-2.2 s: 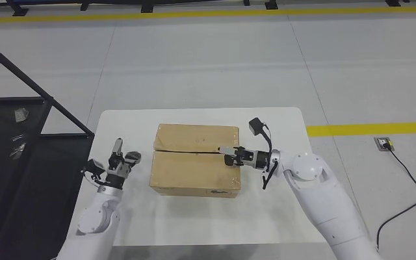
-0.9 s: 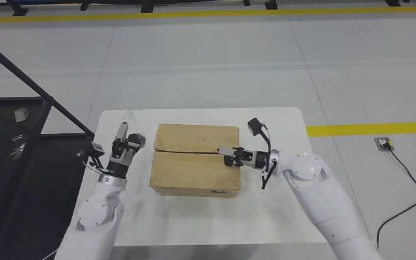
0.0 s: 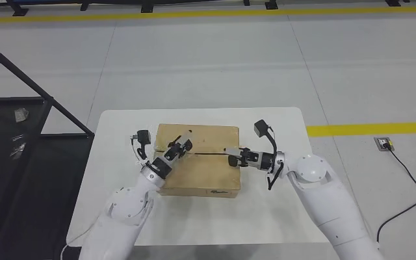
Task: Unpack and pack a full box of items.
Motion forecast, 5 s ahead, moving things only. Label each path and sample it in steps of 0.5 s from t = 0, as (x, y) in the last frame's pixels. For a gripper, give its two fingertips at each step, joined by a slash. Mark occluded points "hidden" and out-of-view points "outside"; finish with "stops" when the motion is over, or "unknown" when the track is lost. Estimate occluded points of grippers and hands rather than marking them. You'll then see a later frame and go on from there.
brown cardboard box: (196, 161) (196, 161) (196, 161) (196, 161) (196, 161) (196, 161) (197, 161) (201, 162) (203, 166) stops
clear tape strip: (194, 138) (194, 140) (195, 141) (195, 142) (195, 143) (196, 145) (198, 148) (200, 156) (202, 164) stops
robot's left gripper: (186, 140)/(190, 131) (139, 131)/(111, 121) (124, 153)/(100, 139) (128, 152)/(109, 137) (153, 132)/(153, 113) (180, 142)/(187, 124) (192, 145)/(201, 126) (198, 141)/(203, 122) (181, 131)/(169, 108) (134, 145)/(106, 131) (136, 163)/(110, 152)
robot's right gripper: (225, 149)/(230, 157) (228, 148)/(231, 157) (223, 155)/(226, 156) (212, 164)/(218, 161) (210, 169)/(216, 162) (226, 169)/(228, 164) (233, 173)/(235, 167) (233, 173)/(234, 168) (228, 170)/(228, 164) (216, 171)/(222, 161) (189, 171)/(210, 157)

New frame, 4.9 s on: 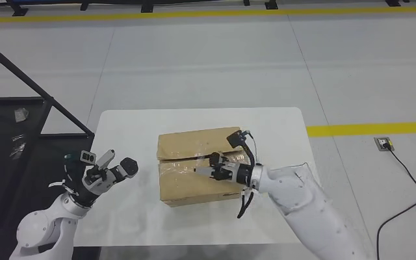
robot's left gripper: (136, 163)/(110, 152) (131, 163)/(106, 154) (129, 166)/(103, 158) (126, 167)/(99, 159) (126, 167)/(98, 159) (130, 167)/(106, 156) (135, 168)/(118, 156) (135, 168)/(118, 156) (134, 168)/(115, 156) (131, 167)/(112, 156) (132, 166)/(112, 155)
robot's right gripper: (195, 171)/(211, 158) (176, 169)/(211, 152) (186, 159)/(207, 152) (192, 151)/(205, 147) (193, 150)/(212, 144) (181, 153)/(219, 141) (179, 164)/(218, 146) (186, 162)/(221, 147) (193, 158)/(212, 150) (201, 158)/(201, 157) (193, 151)/(194, 151)

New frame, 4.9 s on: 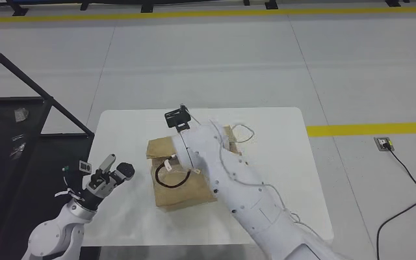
brown cardboard box: (195, 168) (206, 182) (208, 186) (209, 188) (209, 190) (209, 190) (209, 191) (208, 190) (204, 187) stops
clear tape strip: (194, 166) (205, 177) (207, 180) (209, 182) (208, 182) (206, 181) (203, 181) (190, 189) (181, 186) (181, 174) (183, 169)
robot's left gripper: (131, 166)/(111, 155) (135, 163)/(111, 152) (158, 164)/(135, 148) (170, 170)/(155, 155) (173, 183)/(158, 168) (167, 176)/(144, 163) (173, 183)/(156, 170) (173, 182)/(157, 169) (148, 174)/(125, 166) (144, 182)/(110, 183) (137, 174)/(113, 171)
robot's right gripper: (192, 150)/(192, 150) (196, 157)/(196, 156) (193, 158)/(193, 158) (192, 161)/(192, 161) (193, 159)/(193, 159) (196, 159)/(197, 159) (196, 167)/(197, 167) (191, 166)/(191, 166) (187, 161)/(187, 161) (200, 141)/(200, 141) (205, 141)/(206, 141)

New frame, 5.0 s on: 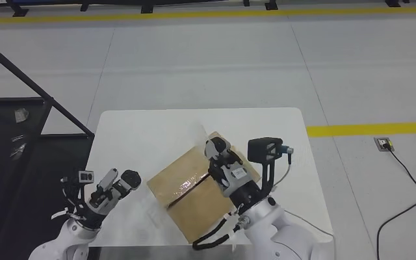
clear tape strip: (183, 169) (188, 165) (192, 162) (196, 159) (196, 162) (195, 170) (195, 176) (196, 177) stops
robot's left gripper: (137, 174)/(113, 171) (164, 186)/(153, 186) (169, 180)/(166, 179) (169, 181)/(168, 180) (167, 186)/(167, 186) (166, 194)/(166, 194) (159, 204)/(159, 204) (161, 203)/(161, 203) (164, 204)/(164, 204) (162, 202)/(162, 202) (163, 207)/(163, 206)
robot's right gripper: (205, 141)/(206, 141) (216, 130)/(216, 130) (221, 128)/(221, 128) (229, 126)/(229, 126) (229, 127)/(229, 127) (224, 136)/(224, 136) (227, 146)/(227, 146) (223, 146)/(224, 146) (227, 146)/(228, 146) (232, 145)/(232, 145) (232, 148)/(232, 148)

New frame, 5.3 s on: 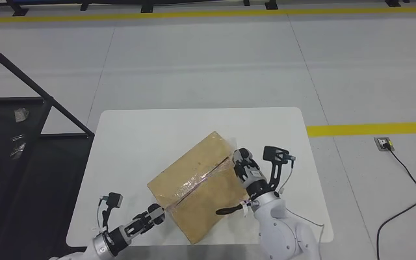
robot's left gripper: (164, 208)/(164, 208) (164, 207)/(164, 207) (164, 206)/(165, 204) (161, 207)/(162, 205) (152, 205)/(152, 203) (164, 197)/(162, 195) (179, 196)/(179, 193) (181, 198)/(182, 197) (183, 200)/(185, 199) stops
robot's right gripper: (235, 150)/(235, 150) (230, 151)/(230, 151) (233, 151)/(233, 151) (235, 151)/(236, 151) (236, 150)/(237, 150) (235, 151)/(235, 151) (230, 149)/(231, 149) (229, 149)/(229, 149) (220, 146)/(235, 149) (225, 141)/(244, 148) (211, 150)/(237, 154)

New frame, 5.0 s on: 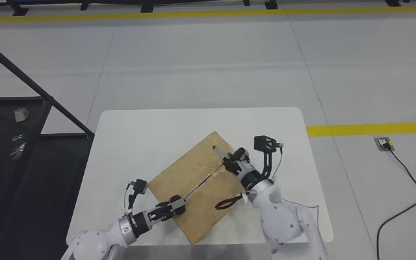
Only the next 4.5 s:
robot's right gripper: (212, 148)/(237, 153) (202, 187)/(227, 175) (198, 171)/(227, 165) (201, 150)/(228, 153) (188, 150)/(212, 154) (186, 155)/(209, 160) (202, 148)/(225, 158) (208, 143)/(233, 153) (219, 132)/(233, 148) (226, 125)/(233, 143)

